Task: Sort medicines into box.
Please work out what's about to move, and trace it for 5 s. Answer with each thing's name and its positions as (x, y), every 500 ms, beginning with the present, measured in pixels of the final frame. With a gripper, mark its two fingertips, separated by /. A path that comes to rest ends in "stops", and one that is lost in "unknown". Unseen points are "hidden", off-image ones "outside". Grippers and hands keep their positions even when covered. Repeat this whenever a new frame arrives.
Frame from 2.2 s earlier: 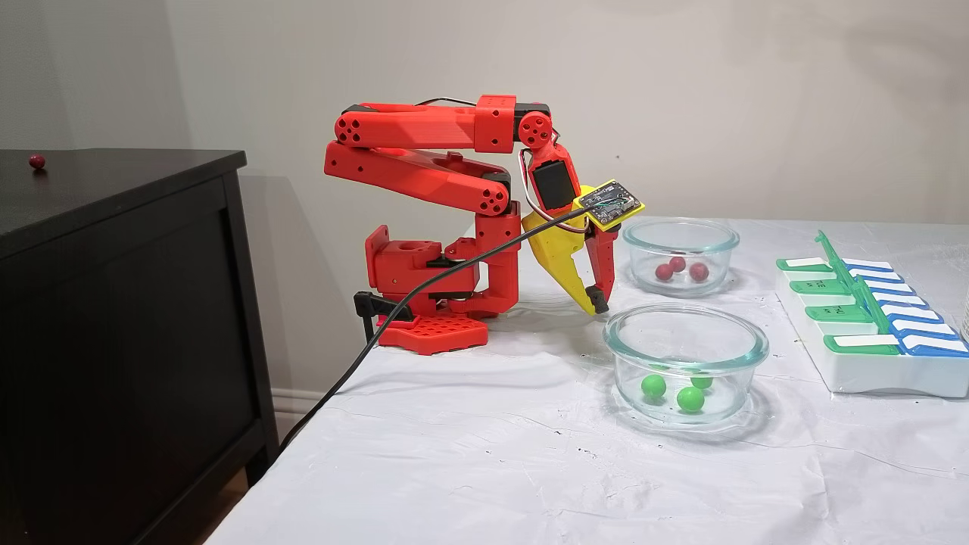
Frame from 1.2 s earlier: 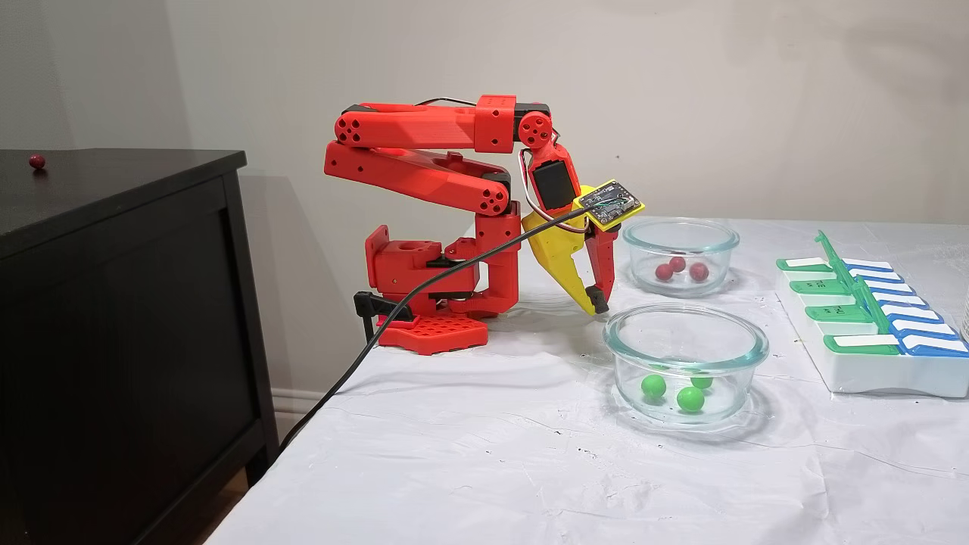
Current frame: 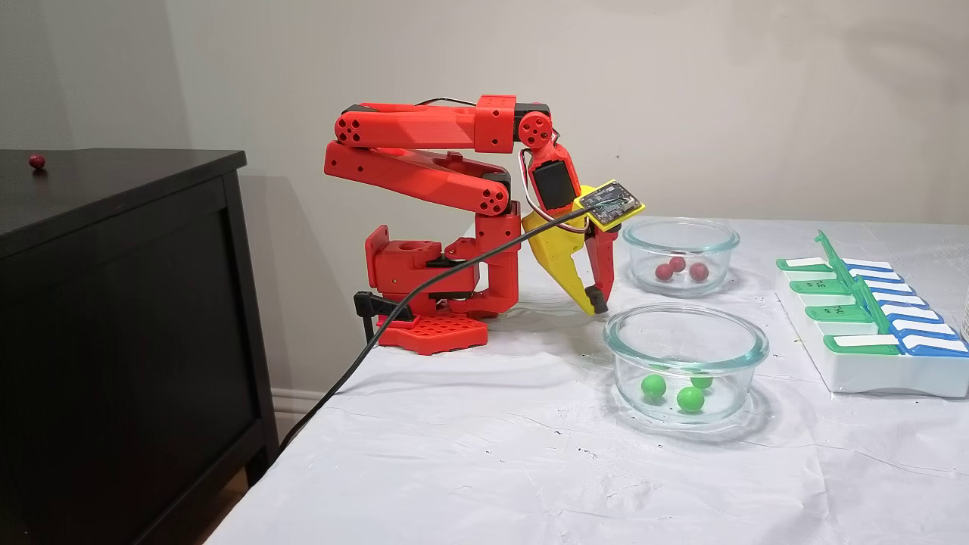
robot gripper: (592, 313)/(603, 310) (592, 315)/(601, 312) (592, 315)/(601, 312) (596, 306)/(606, 303) (623, 262)/(634, 259) (650, 217)/(661, 214) (666, 205)/(676, 202) (662, 230)/(674, 229) (654, 240)/(673, 238) (655, 242)/(686, 239) (659, 250)/(696, 245)

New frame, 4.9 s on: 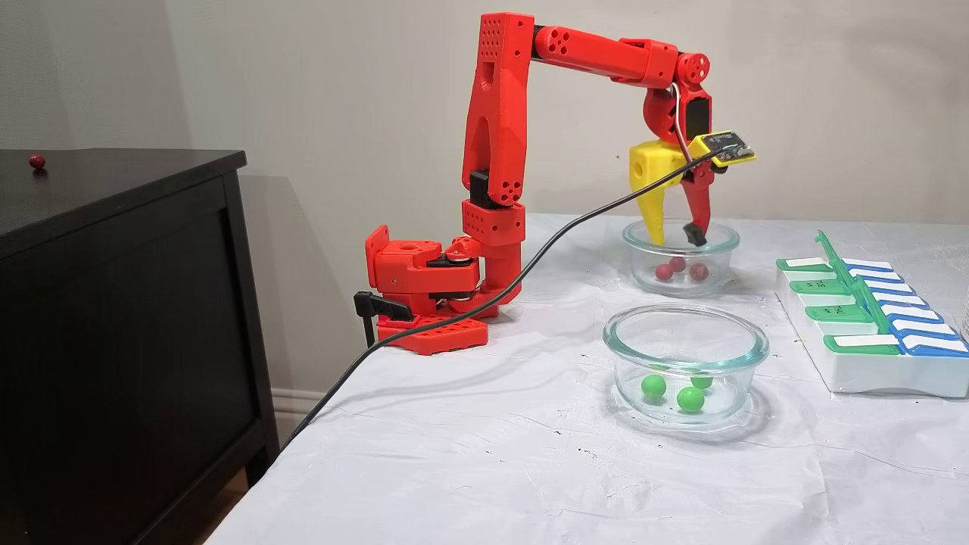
red ball: (677, 263) (677, 263) (677, 263) (676, 263) (674, 263) (673, 263) (670, 262) (666, 260) (676, 247) (740, 207) (791, 243)
robot gripper: (660, 248)/(697, 244) (656, 258)/(692, 252) (652, 267)/(688, 261) (651, 272)/(685, 267) (653, 272)/(684, 267) (656, 272)/(683, 268) (656, 271)/(680, 267) (653, 268)/(675, 265) (664, 255)/(683, 251) (729, 217)/(749, 211) (779, 254)/(802, 246)

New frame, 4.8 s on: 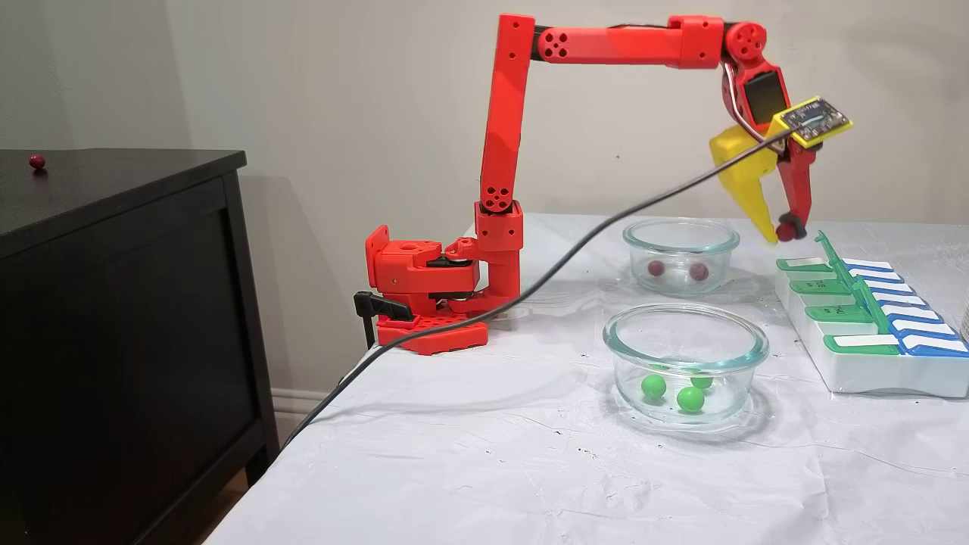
red ball: (786, 232) (799, 259) hidden hidden hidden hidden hidden hidden hidden hidden hidden
red ball: (656, 268) (653, 268) (657, 268) (656, 268) (656, 268) (656, 268) (656, 268) (656, 266) (657, 265) (663, 260) (737, 194)
robot gripper: (774, 242)/(796, 235) (787, 271)/(812, 262) (780, 276)/(824, 257) (725, 220)/(736, 217) (663, 235)/(675, 232) (647, 253)/(665, 250) (645, 266)/(663, 262) (646, 270)/(663, 266) (648, 274)/(663, 269) (656, 268)/(669, 263) (728, 203)/(746, 195)

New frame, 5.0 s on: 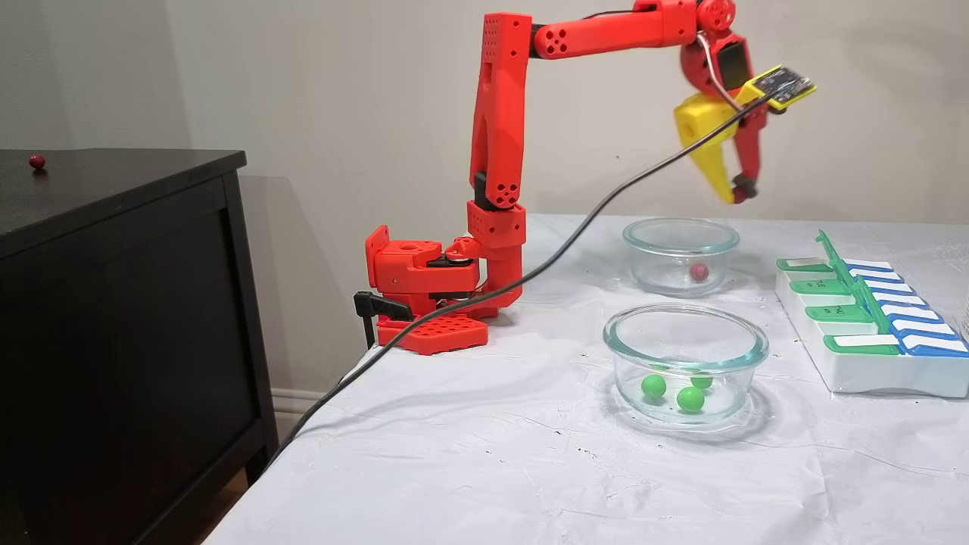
red ball: (737, 194) (790, 216) (809, 263) (821, 291) hidden hidden hidden hidden hidden hidden hidden
red ball: (698, 272) (698, 272) (698, 272) (698, 272) (698, 272) (698, 272) (699, 272) (703, 272) (707, 272) (707, 272) (703, 235)
robot gripper: (728, 203)/(746, 195) (780, 227)/(802, 218) (799, 273)/(821, 263) (811, 302)/(837, 291) (782, 262)/(806, 251) (716, 213)/(728, 207) (685, 243)/(699, 235) (690, 259)/(704, 249) (695, 276)/(710, 262) (699, 282)/(712, 272) (693, 246)/(709, 239)

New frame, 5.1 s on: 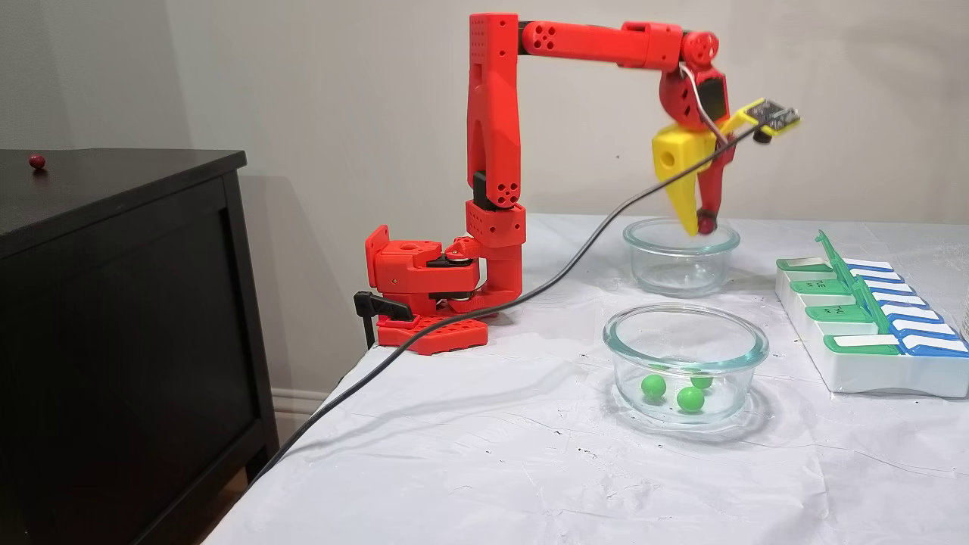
red ball: (703, 226) (754, 255) (805, 284) (843, 318) hidden hidden hidden hidden hidden hidden hidden
robot gripper: (692, 236)/(709, 230) (741, 266)/(760, 259) (790, 296)/(812, 288) (827, 330)/(851, 322) (813, 316)/(846, 307) (728, 283)/(742, 282) (700, 316)/(730, 313) (682, 345)/(721, 340) (679, 364)/(718, 359) (681, 374)/(718, 366) (678, 380)/(711, 374)

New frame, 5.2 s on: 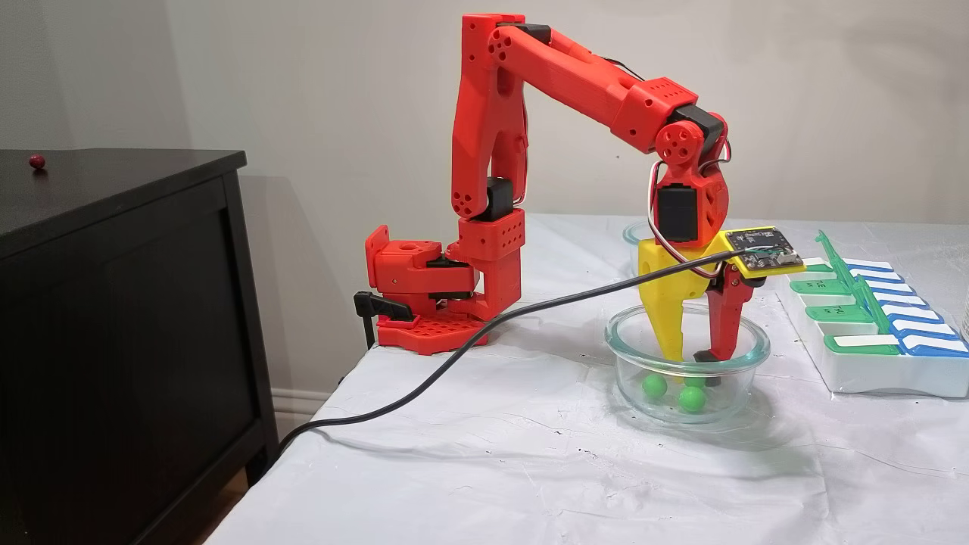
green ball: (695, 380) (698, 380) (721, 313) (763, 229) (786, 222) (797, 238) (799, 259) hidden hidden hidden hidden
robot gripper: (677, 383)/(709, 377) (681, 385)/(712, 377) (704, 322)/(733, 315) (749, 241)/(772, 226) (775, 234)/(796, 218) (787, 250)/(807, 235) (789, 272)/(811, 255) (783, 271)/(809, 251) (740, 256)/(753, 252) (673, 299)/(692, 298) (656, 329)/(690, 327)

